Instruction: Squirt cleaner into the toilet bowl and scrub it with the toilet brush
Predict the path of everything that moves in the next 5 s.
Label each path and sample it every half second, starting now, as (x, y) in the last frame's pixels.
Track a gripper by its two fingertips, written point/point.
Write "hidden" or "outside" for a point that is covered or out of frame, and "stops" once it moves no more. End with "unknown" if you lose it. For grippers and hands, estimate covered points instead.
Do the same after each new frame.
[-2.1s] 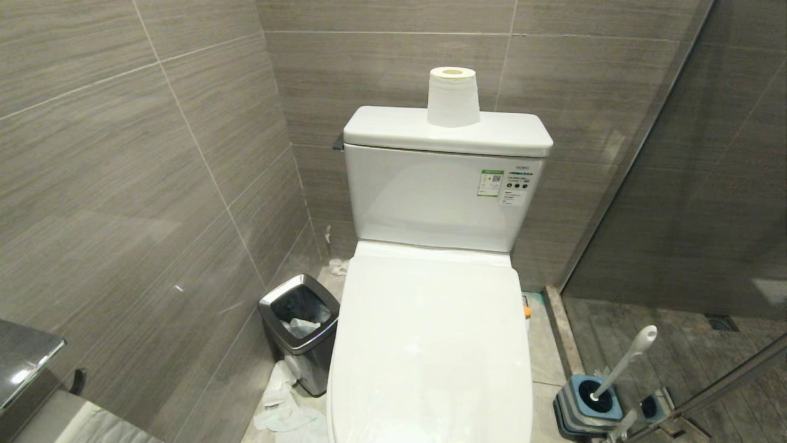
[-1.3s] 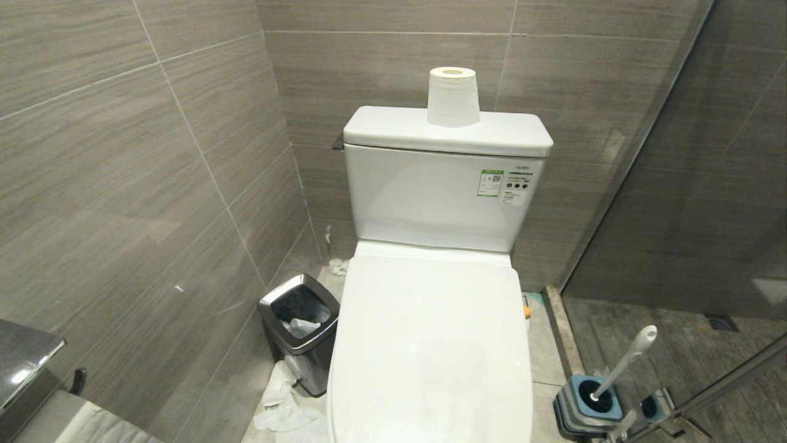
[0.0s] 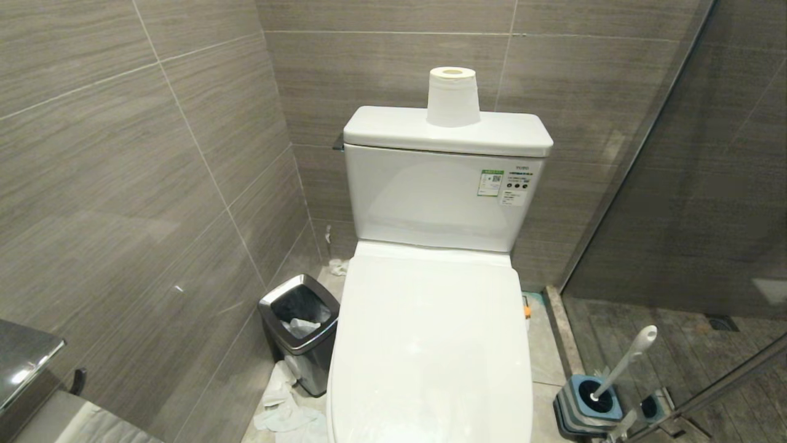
robot's left gripper: outside (112, 143)/(113, 144) (253, 198)/(254, 198) (317, 220)/(317, 220) (325, 228)/(325, 228) (325, 261)/(328, 252) (318, 293)/(319, 271) (311, 327)/(310, 308) (310, 346)/(309, 337) (310, 353)/(308, 345) (310, 357)/(308, 346)

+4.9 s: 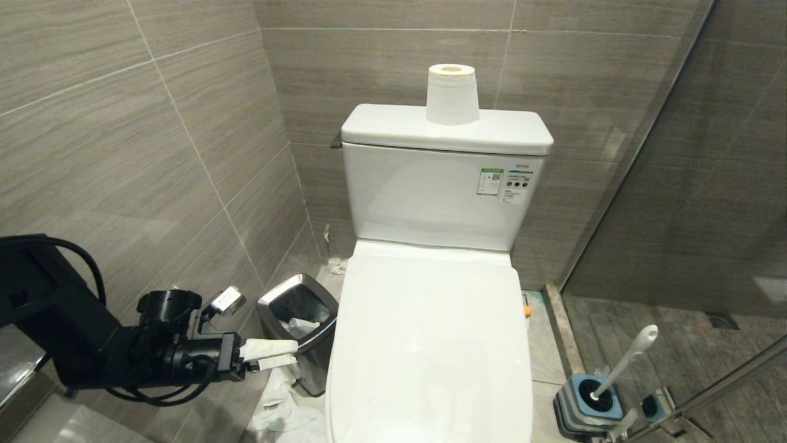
robot's left gripper: (310, 356)/(309, 345) (309, 358)/(308, 347) (310, 360)/(308, 349) (313, 382)/(310, 374) (325, 399)/(324, 402) (329, 408)/(335, 415) (333, 424)/(343, 433) (334, 422)/(348, 430) (336, 417)/(351, 423) (330, 405)/(345, 407) (327, 402)/(342, 403)

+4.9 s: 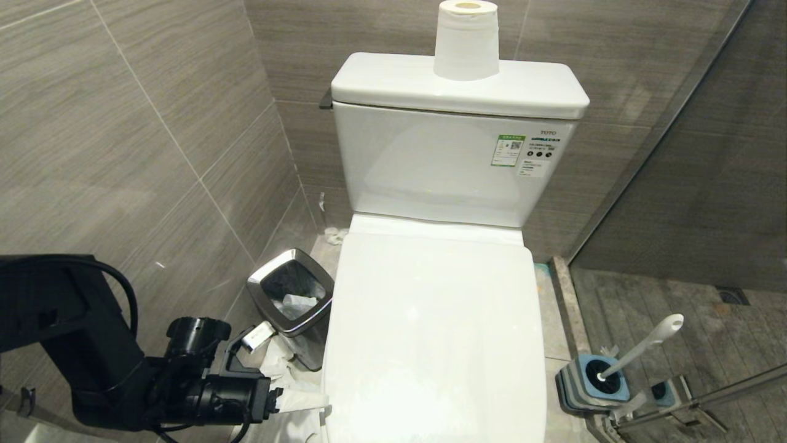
robot's left gripper: (328, 403)/(343, 403) (323, 402)/(330, 401) (330, 411)/(342, 417) (336, 413)/(351, 422) (337, 412)/(358, 426) (342, 415)/(363, 433) (345, 429)/outside (353, 433)/outside (349, 422)/(352, 438) (348, 415)/(350, 425) (349, 404)/(348, 413)

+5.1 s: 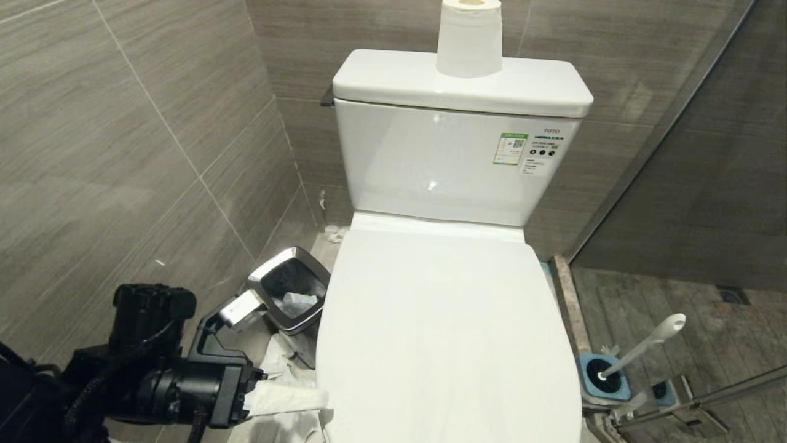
white toilet lid: (446, 345) (449, 344) (453, 342) (454, 340) (456, 331) (464, 294) (469, 244) (471, 207) (471, 171) (469, 138) (465, 120)
white toilet seat: hidden (449, 357) (451, 356) (453, 354) (455, 346) (462, 312) (469, 260) (472, 219) (471, 182) (469, 145) (465, 126)
robot's left gripper: (350, 403)/(348, 413) (353, 390)/(347, 400) (359, 378)/(349, 397) (360, 371)/(349, 392) (362, 351)/(349, 361) (370, 312)/(354, 318) (380, 259)/(363, 260) (381, 225)/(364, 223) (382, 182)/(386, 172) (385, 157)/(400, 141) (382, 138)/(407, 120)

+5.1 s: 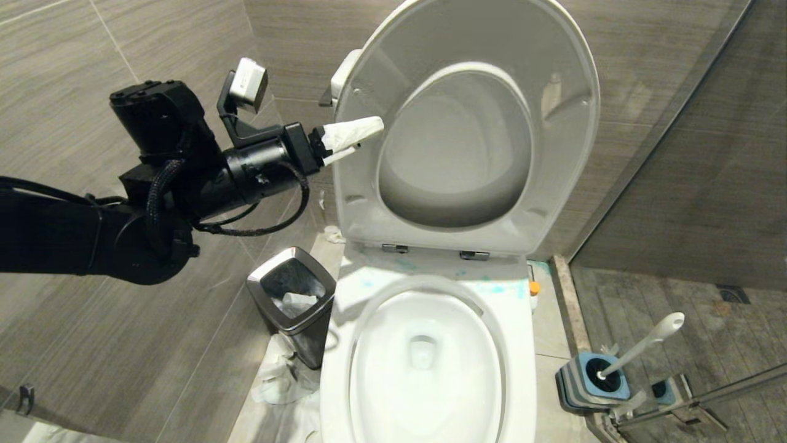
robot's left gripper: (381, 136)/(408, 117) (381, 124)/(417, 109) (381, 127)/(420, 113) (381, 128)/(421, 114) (380, 129)/(421, 115) (373, 110)/(413, 79) (358, 128)/(392, 51) (279, 184)/(319, 113) (141, 74)/(203, 46) outside outside

